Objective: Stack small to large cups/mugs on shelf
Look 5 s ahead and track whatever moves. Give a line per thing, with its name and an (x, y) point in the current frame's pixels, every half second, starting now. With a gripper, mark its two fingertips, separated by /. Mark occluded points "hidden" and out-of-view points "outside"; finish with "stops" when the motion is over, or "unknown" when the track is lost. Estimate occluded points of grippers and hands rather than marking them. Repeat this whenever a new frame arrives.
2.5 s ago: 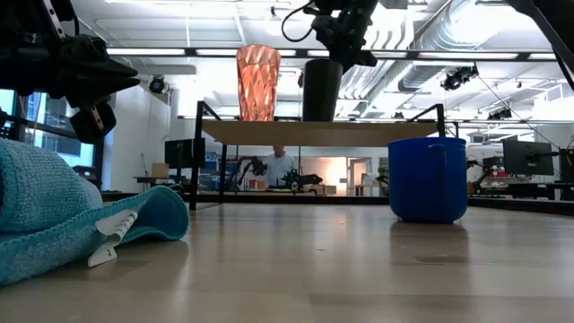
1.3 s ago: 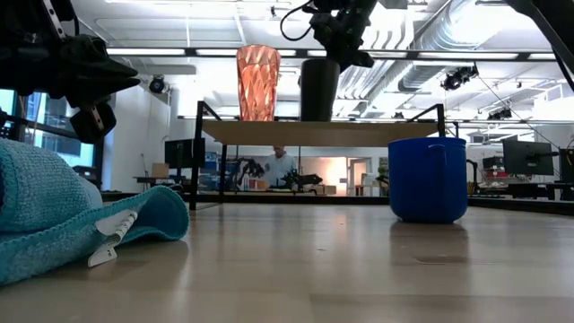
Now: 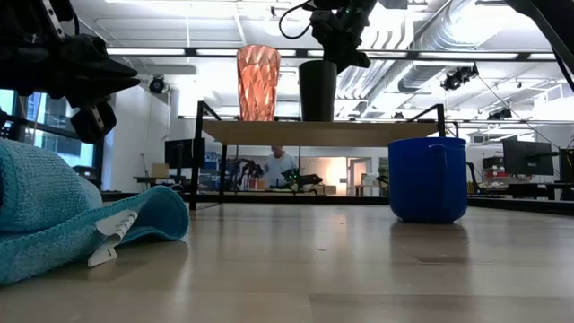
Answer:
robot's left gripper: (138, 81)/(136, 76) (138, 81)/(136, 76) (138, 81)/(136, 76) (138, 81)/(136, 76) (139, 72)/(137, 67) (133, 25)/(129, 19) outside outside outside (271, 4)/outside (392, 19)/(397, 13)
robot's right gripper: (322, 78)/(326, 81) (322, 77)/(325, 81) (318, 76)/(327, 83) (325, 47)/(333, 56) (358, 11)/(364, 23) outside outside outside outside outside outside

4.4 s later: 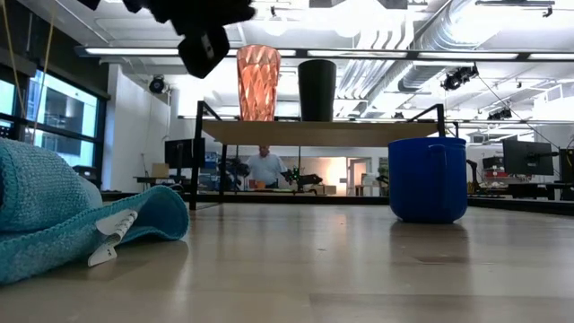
robot's left gripper: (253, 12)/(251, 5) (377, 11)/(381, 4) (420, 86)/(427, 82) (467, 101)/(475, 96) (467, 178)/(475, 169) (310, 105)/(306, 99) (267, 73)/(264, 69) (245, 93)/(242, 90) (256, 89)/(253, 87) stops
robot's right gripper: outside outside outside outside outside (464, 66)/(485, 98) (415, 122)/(444, 143) (406, 120)/(439, 134) (444, 115)/(480, 123) (439, 141)/(474, 148) (428, 149)/(461, 157)

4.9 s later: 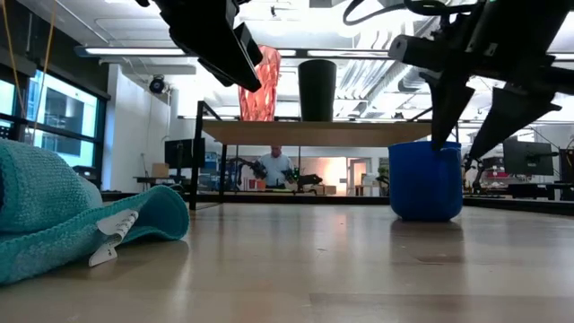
blue mug: (425, 180) (418, 180) (442, 182) (474, 184) (507, 186) (513, 187) (513, 187) (508, 187) (503, 187) (501, 187) (490, 186)
robot's left gripper: (258, 88)/(255, 86) (254, 92)/(251, 90) (251, 95)/(248, 92) (250, 95)/(247, 93) (254, 88)/(252, 85) (272, 36)/(270, 29) (284, 10)/(282, 2) outside outside outside outside
robot's right gripper: (436, 151)/(470, 159) (429, 153)/(442, 156) (437, 155)/(438, 155) (442, 118)/(457, 120) (490, 103)/(524, 100) (510, 125)/(546, 117) (524, 142)/(557, 131) (513, 153)/(545, 151) (507, 144)/(536, 150) (497, 141)/(528, 150) (493, 155)/(526, 162)

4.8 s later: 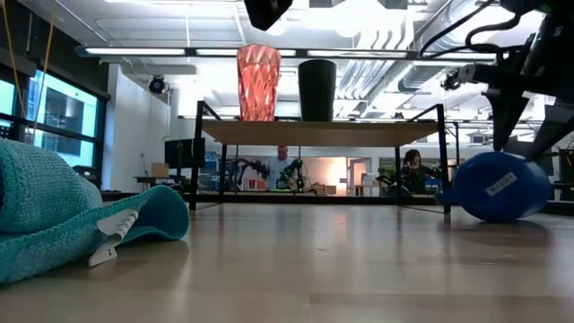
blue mug: (499, 187) (477, 186) (456, 186) (447, 186) (445, 186) (411, 186) (370, 186) (370, 186) (370, 186) (367, 186) (353, 186)
robot's left gripper: outside outside outside outside outside outside outside (325, 82)/(328, 78) (329, 108)/(332, 105) (328, 159)/(331, 156) (331, 164)/(335, 161)
robot's right gripper: (498, 152)/(531, 159) (492, 155)/(525, 162) (467, 139)/(498, 154) (462, 142)/(487, 154) (453, 153)/(479, 163) (441, 152)/(466, 165) (420, 129)/(442, 148) (392, 105)/(412, 126) (387, 120)/(407, 136) (387, 139)/(408, 154) (366, 153)/(387, 169)

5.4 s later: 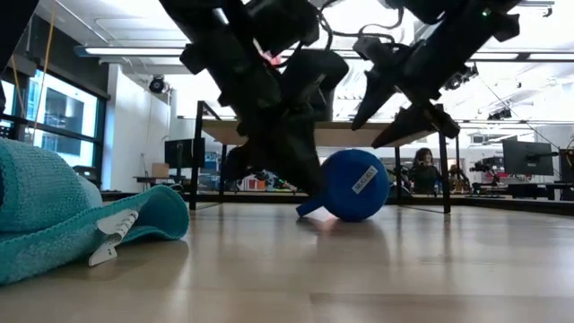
blue mug: (352, 186) (352, 186) (352, 186) (356, 177) (362, 163) (369, 148) (355, 165) (340, 175) (337, 177) (335, 177) (331, 177)
robot's left gripper: (320, 191)/(324, 188) (324, 192)/(328, 189) (333, 185)/(337, 182) (333, 185)/(337, 181) (330, 187)/(334, 184) (333, 185)/(337, 182) (333, 184)/(337, 181) (315, 195)/(318, 192) (283, 172)/(286, 168) (254, 127)/(256, 124) (237, 137)/(238, 136)
robot's right gripper: (353, 130)/(371, 147) (355, 141)/(374, 155) (355, 150)/(376, 165) (346, 160)/(368, 177) (341, 146)/(361, 166) (346, 120)/(369, 143) (351, 107)/(374, 127) (354, 108)/(377, 128) (368, 122)/(391, 139) (359, 132)/(379, 147) (368, 138)/(385, 150)

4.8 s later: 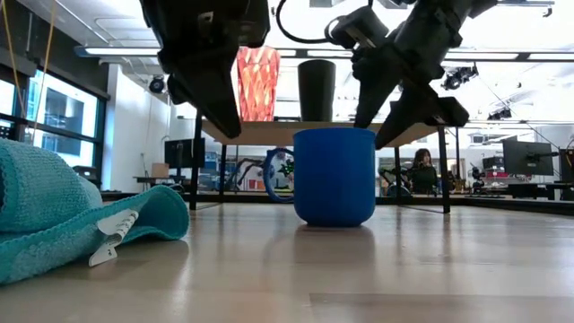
blue mug: (331, 177) (331, 177) (332, 177) (354, 138) (375, 100) (397, 61) (396, 29) (411, 44) (408, 63) (399, 74) (396, 90)
robot's left gripper: (238, 137)/(239, 136) (236, 138)/(237, 136) (237, 137)/(238, 136) (233, 140)/(234, 139) (216, 123)/(216, 121) (185, 49)/(185, 47) outside outside outside outside outside
robot's right gripper: (360, 133)/(376, 146) (368, 138)/(385, 150) (362, 138)/(380, 151) (365, 156)/(376, 162) (390, 149)/(390, 149) (415, 73)/(416, 74) (397, 31)/(397, 31) (406, 52)/(406, 52) (401, 64)/(401, 64) (390, 79)/(390, 79) (387, 90)/(387, 90)

